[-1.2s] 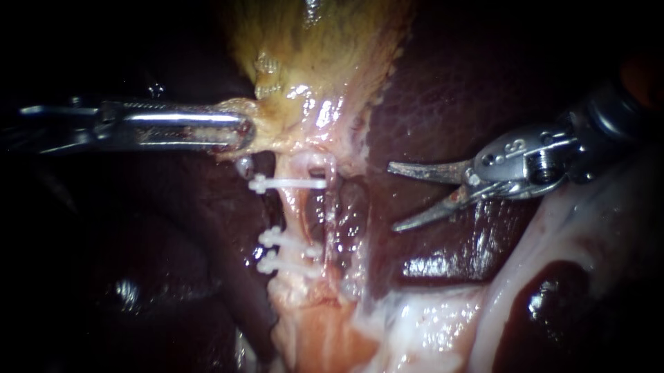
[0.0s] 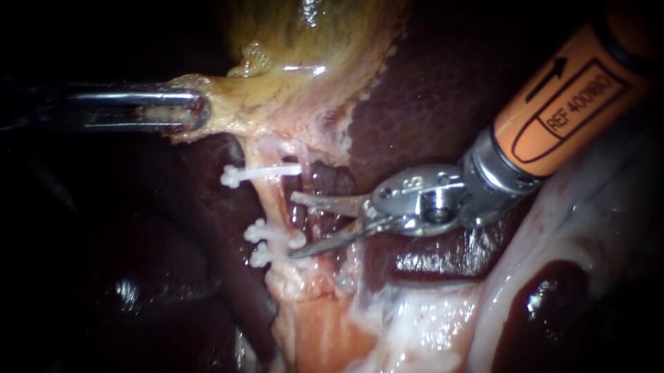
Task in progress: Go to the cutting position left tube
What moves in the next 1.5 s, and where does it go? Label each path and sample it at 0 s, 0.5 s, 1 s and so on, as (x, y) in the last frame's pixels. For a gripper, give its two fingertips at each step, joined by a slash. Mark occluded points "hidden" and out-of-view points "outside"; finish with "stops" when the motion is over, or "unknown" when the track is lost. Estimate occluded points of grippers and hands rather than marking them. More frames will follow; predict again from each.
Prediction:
pink duct with white clips: (273, 212) (272, 213) (267, 219) (261, 225)
right gripper: (293, 197)/(289, 257) (259, 187)/(244, 239) (214, 196)/(204, 246) (190, 210)/(190, 261)

